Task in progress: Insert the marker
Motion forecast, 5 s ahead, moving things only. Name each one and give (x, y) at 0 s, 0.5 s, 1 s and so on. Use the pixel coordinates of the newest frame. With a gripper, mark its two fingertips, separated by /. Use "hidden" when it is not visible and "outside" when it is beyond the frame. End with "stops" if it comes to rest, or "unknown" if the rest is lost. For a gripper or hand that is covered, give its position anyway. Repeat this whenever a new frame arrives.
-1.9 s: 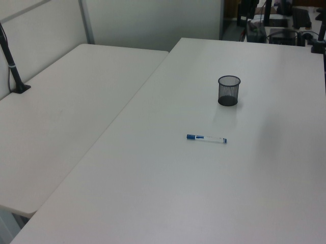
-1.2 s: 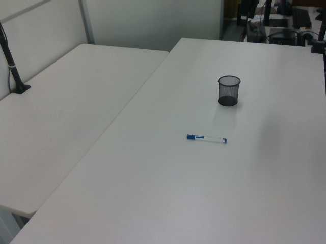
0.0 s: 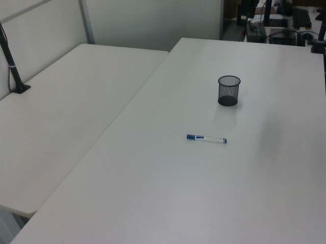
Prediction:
blue and white marker: (206, 139) (206, 139) (206, 139) (206, 139) (206, 139) (206, 139) (206, 139) (207, 138) (206, 135) (207, 111) (219, 82)
gripper: (250, 18)/(243, 26) (249, 20)/(244, 28) (246, 35)/(247, 43) (230, 58)/(225, 68) (216, 87)/(210, 98) (206, 111)/(200, 125) (202, 124)/(197, 138) (200, 131)/(195, 141) (196, 134)/(195, 136) (195, 106)/(193, 108) (210, 75)/(209, 78)

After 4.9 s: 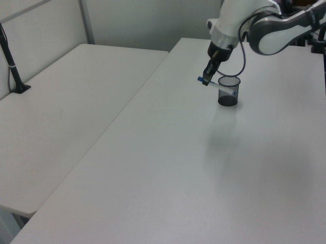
blue and white marker: (216, 86) (224, 71) (229, 59) (227, 61) (224, 69) (222, 72) (223, 76) (225, 82) (226, 87) stops
gripper: (206, 81)/(205, 84) (218, 60)/(217, 61) (223, 51)/(221, 52) (219, 56)/(217, 57) (217, 62)/(216, 63) (215, 66)/(213, 68) (216, 70)/(215, 72) (216, 71)/(215, 73) (217, 68)/(214, 73) (220, 58)/(214, 66) (224, 46)/(214, 56)

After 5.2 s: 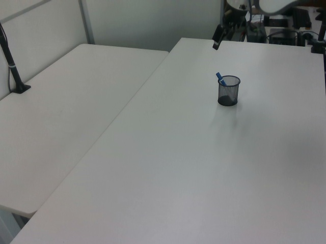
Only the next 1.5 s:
gripper: (228, 40)/(215, 49) (245, 33)/(230, 39) (255, 25)/(243, 32) (252, 16)/(241, 21)

